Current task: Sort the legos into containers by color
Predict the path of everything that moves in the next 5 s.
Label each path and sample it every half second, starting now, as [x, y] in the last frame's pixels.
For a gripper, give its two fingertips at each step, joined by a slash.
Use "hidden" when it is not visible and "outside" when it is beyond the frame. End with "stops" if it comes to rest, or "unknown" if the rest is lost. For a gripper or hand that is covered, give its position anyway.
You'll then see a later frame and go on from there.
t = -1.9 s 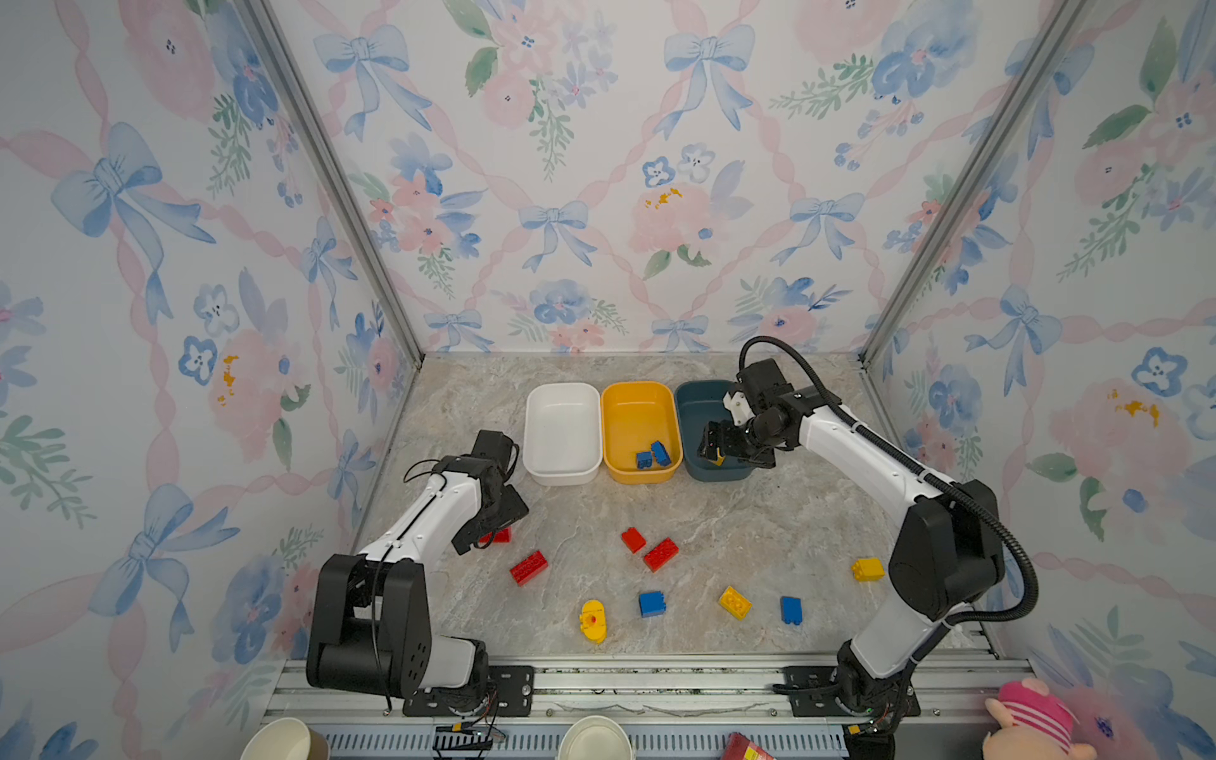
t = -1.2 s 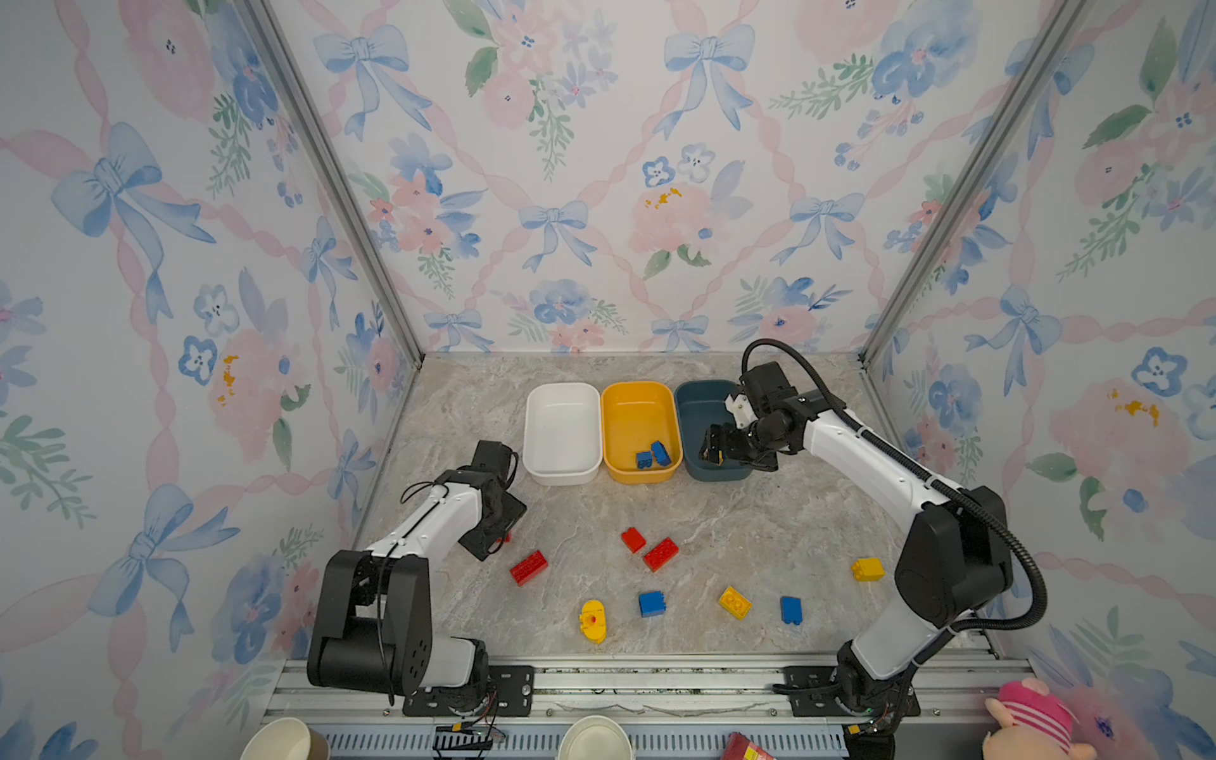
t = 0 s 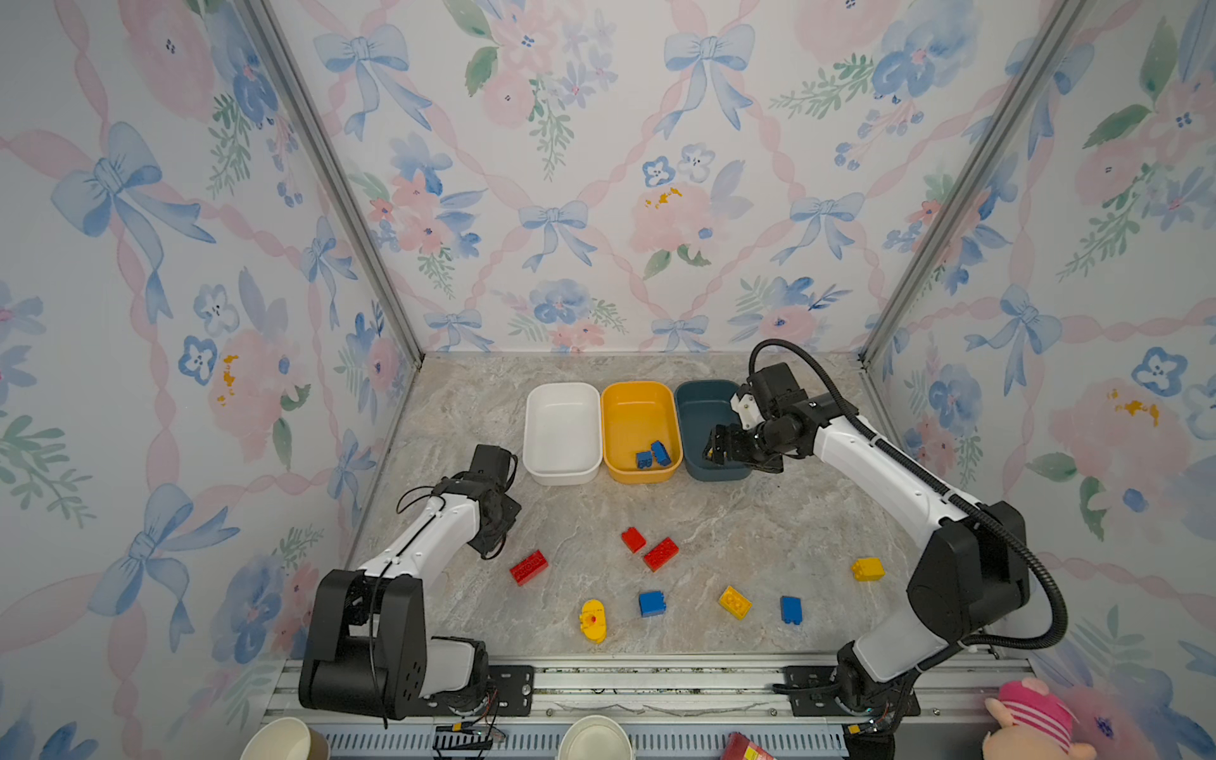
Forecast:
robot's left gripper: [495, 534]/[500, 527] [515, 468]/[522, 463] [561, 444]/[569, 443] [562, 446]/[582, 443] [558, 453]/[585, 448] [552, 463]/[588, 453] [553, 461]/[593, 450] [555, 464]/[594, 452] stops
robot's right gripper: [703, 457]/[742, 463] [707, 464]/[746, 472] [707, 473]/[748, 481] [711, 480]/[752, 488] [717, 493]/[759, 502] [742, 544]/[790, 555] [765, 588]/[813, 601] [774, 603]/[814, 613] stops

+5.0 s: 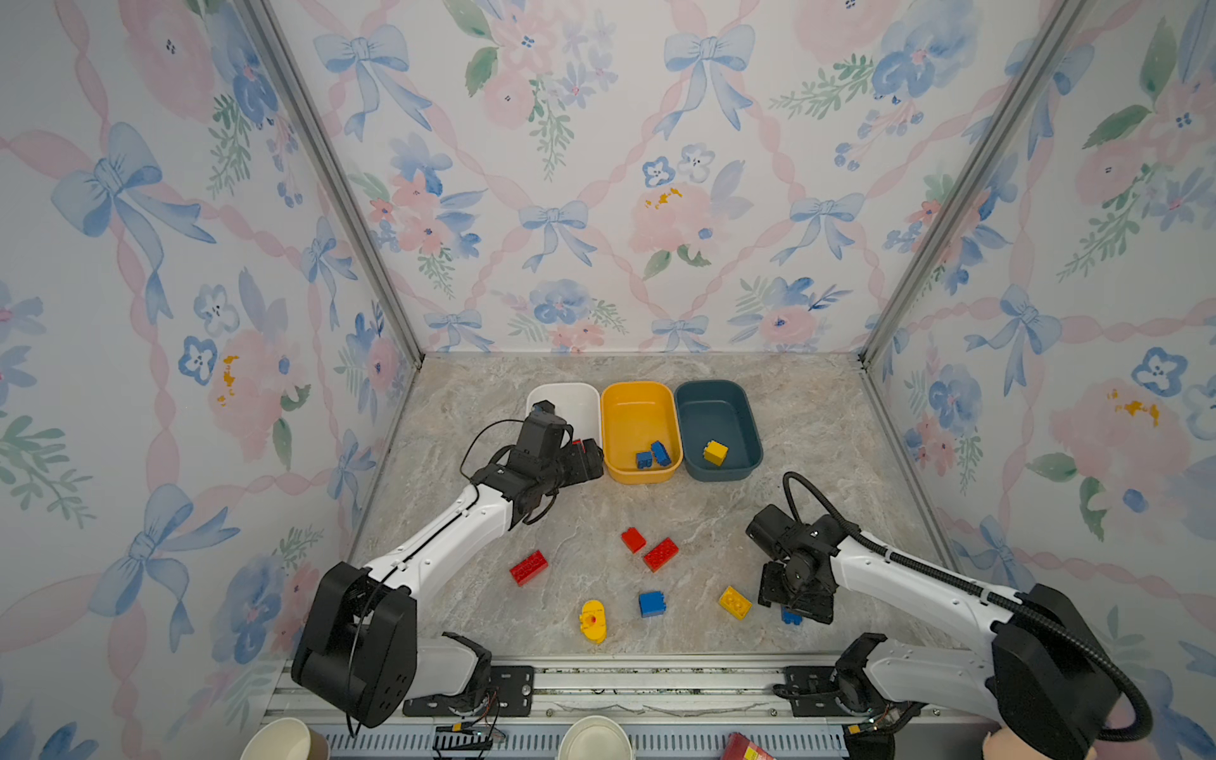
blue lego brick: [790, 610] [788, 608] hidden hidden hidden hidden [633, 446] [625, 443] stops
robot's left gripper: [562, 465]/[602, 454] [568, 448]/[608, 436] [565, 458]/[605, 446] [560, 467]/[601, 456] [554, 481]/[595, 468] [547, 493]/[588, 479] [530, 512]/[572, 494] [515, 534]/[553, 516] [503, 571]/[546, 544] [506, 584]/[549, 558] [519, 578]/[547, 560]
robot's right gripper: [769, 602]/[808, 613] [770, 607]/[804, 621] [776, 609]/[794, 617] [762, 563]/[780, 569] [716, 496]/[733, 498] [651, 445]/[666, 444] [637, 437]/[662, 435] [642, 444]/[671, 442] [652, 451]/[687, 449] [660, 457]/[696, 456] [664, 458]/[701, 458]

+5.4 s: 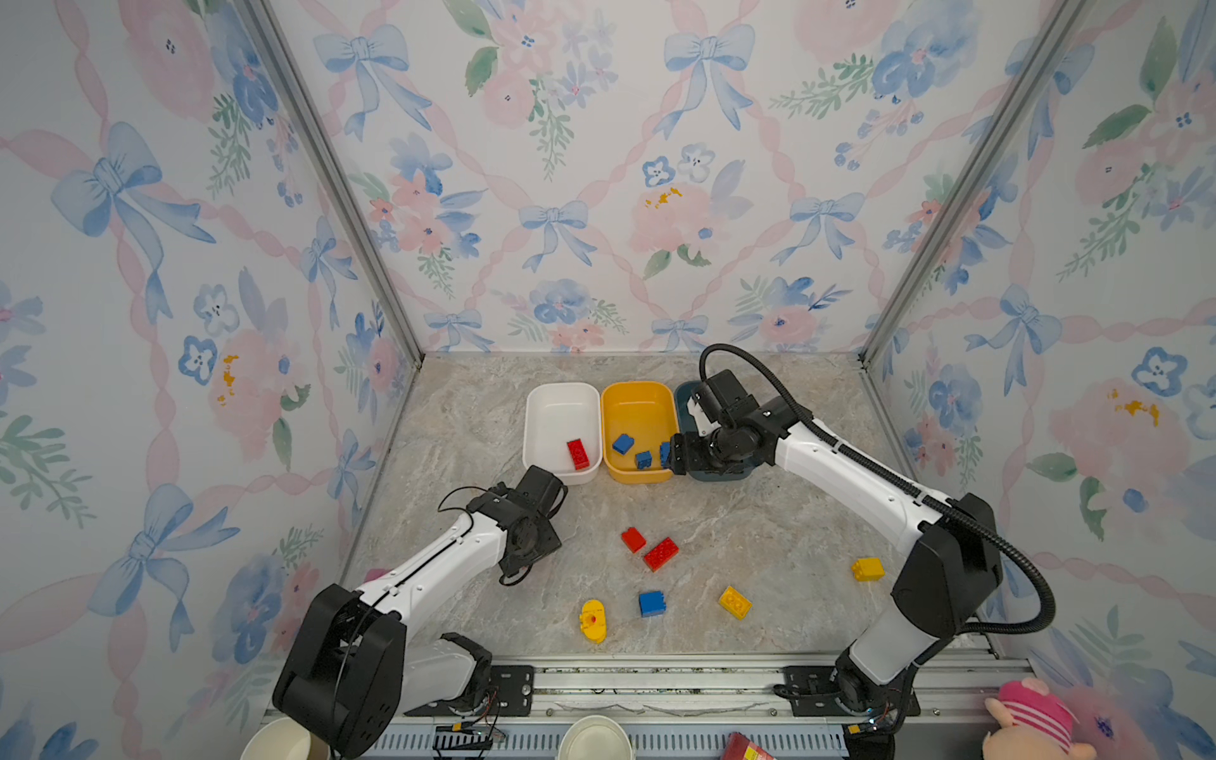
robot's left gripper: [520, 562]/[547, 545] [535, 472]/[563, 459] [542, 450]/[569, 441] [540, 454]/[576, 443] [539, 454]/[577, 441] [537, 459]/[577, 445] [538, 469]/[578, 455] [543, 468]/[583, 455] [545, 472]/[585, 458] [544, 482]/[586, 468] [546, 491]/[587, 477]
robot's right gripper: [669, 463]/[706, 463] [688, 482]/[730, 486] [701, 483]/[744, 490] [708, 501]/[753, 508] [716, 568]/[760, 561] [716, 605]/[749, 588] [717, 611]/[743, 597] [724, 608]/[738, 600] [730, 591]/[745, 584] [730, 510]/[746, 507] [715, 435]/[730, 433]

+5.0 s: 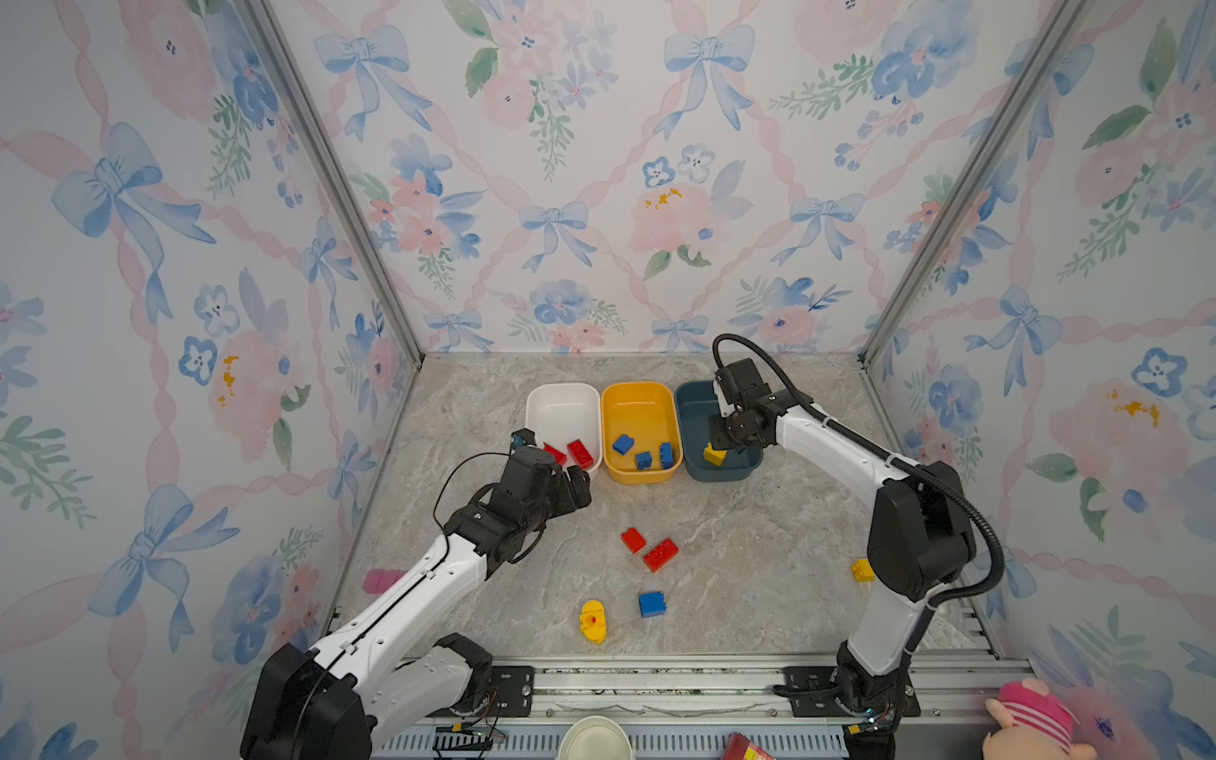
yellow lego brick: [866, 568] hidden [866, 568] [866, 568] [866, 568] [866, 568] [866, 568] [866, 568] [865, 568] [860, 565] [828, 513]
robot's left gripper: [546, 491]/[587, 477] [547, 492]/[588, 478] [550, 492]/[592, 479] [552, 493]/[594, 480] [558, 489]/[600, 477] [560, 492]/[603, 483] [560, 499]/[602, 491] [561, 499]/[603, 490] [561, 500]/[603, 492] [559, 504]/[601, 495] [556, 510]/[598, 500]
robot's right gripper: [715, 435]/[730, 433] [716, 426]/[732, 423] [720, 422]/[745, 419] [754, 445]/[787, 448] [803, 491]/[849, 509] [829, 535]/[875, 570] [856, 551]/[889, 596] [863, 544]/[886, 585] [861, 556]/[876, 586] [862, 557]/[871, 574] [831, 501]/[843, 516]

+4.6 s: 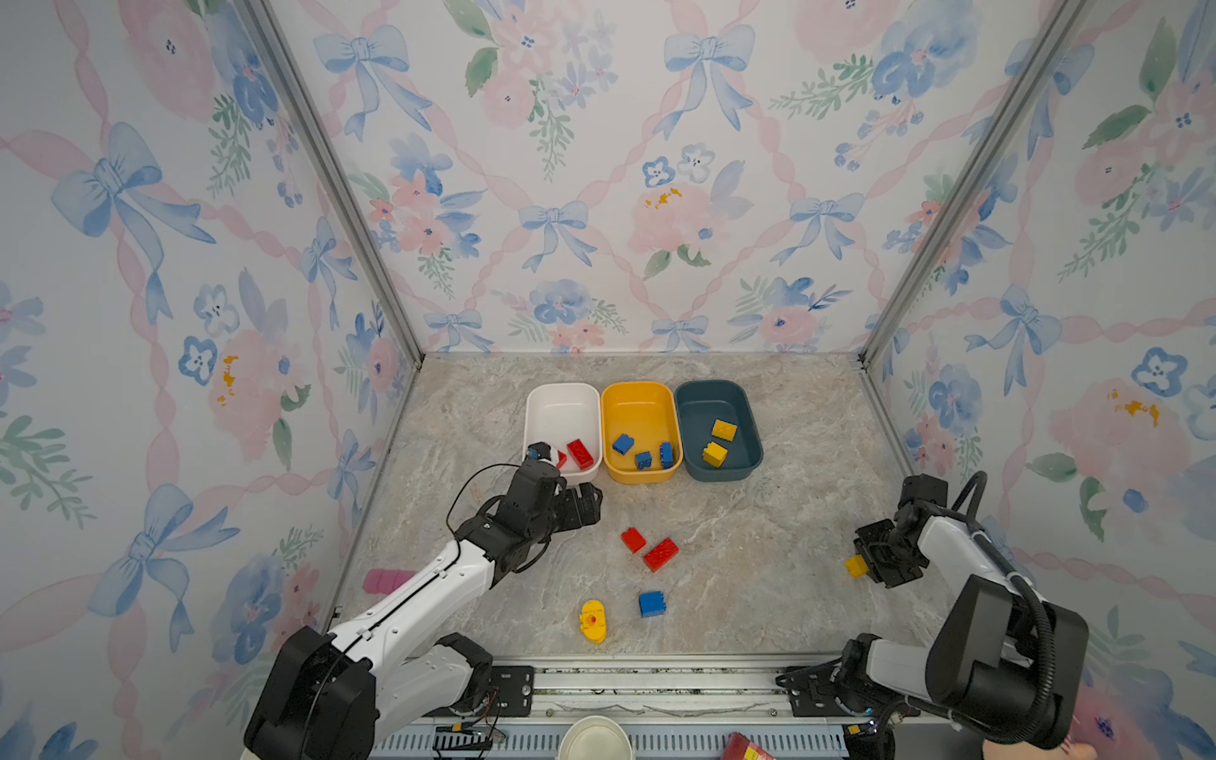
yellow lego brick: [859, 564] [821, 500] [751, 441] [743, 441] [738, 445] [735, 450] hidden [735, 450] stops
robot's left gripper: [559, 504]/[601, 495] [555, 513]/[597, 502] [555, 519]/[596, 508] [554, 522]/[595, 510] [559, 527]/[600, 515] [560, 546]/[604, 536] [567, 575]/[610, 567] [567, 605]/[606, 599] [579, 616]/[617, 614] [582, 621]/[607, 622] [599, 575]/[619, 574]
robot's right gripper: [859, 554]/[868, 571] [818, 489]/[830, 502] [745, 428]/[760, 435] [725, 424]/[740, 425] [726, 434]/[750, 434] [725, 438]/[759, 438] [728, 464]/[770, 465] [738, 489]/[784, 492] [741, 497]/[788, 501] [744, 505]/[792, 508] [755, 524]/[804, 533]

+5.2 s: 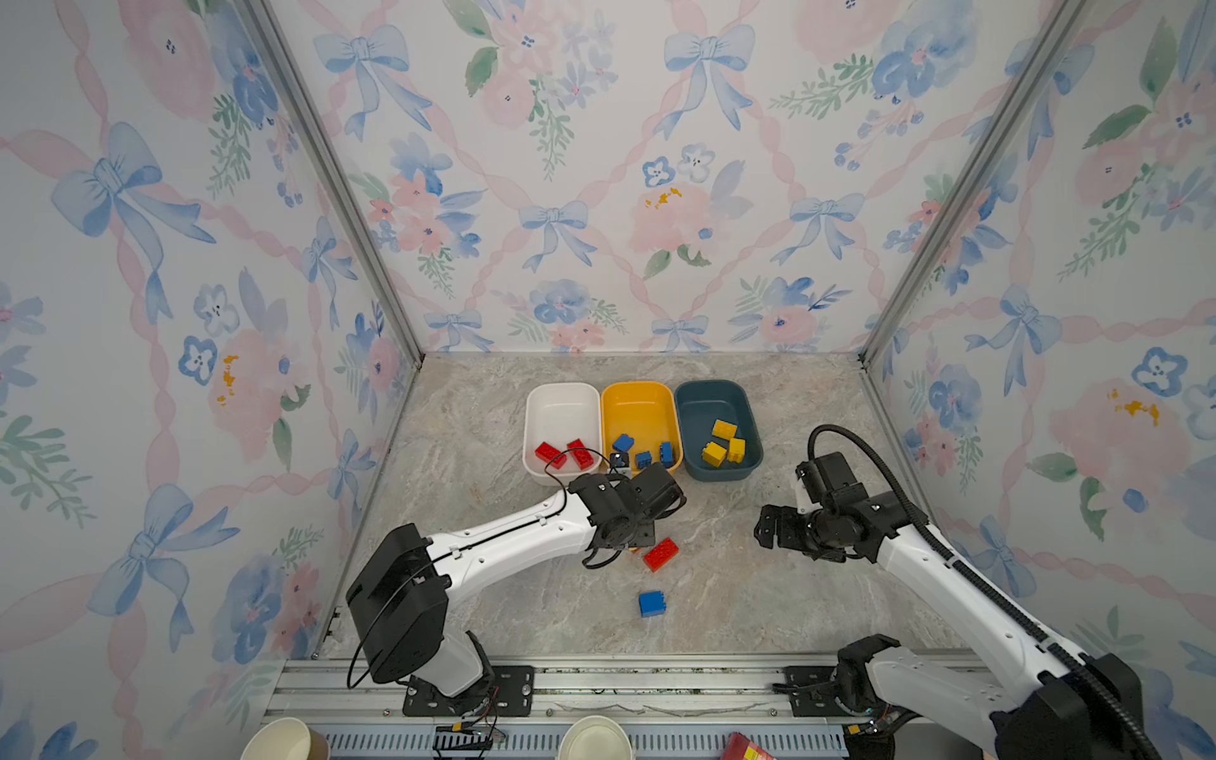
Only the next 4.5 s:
robot's left gripper: [617, 531]/[637, 530] [681, 441]/[700, 442] [698, 419]/[716, 421] [689, 416]/[718, 420] [688, 427]/[720, 432] [674, 451]/[712, 458] [631, 491]/[674, 493] [604, 530]/[650, 522] [617, 544]/[654, 528] [621, 553]/[650, 538]

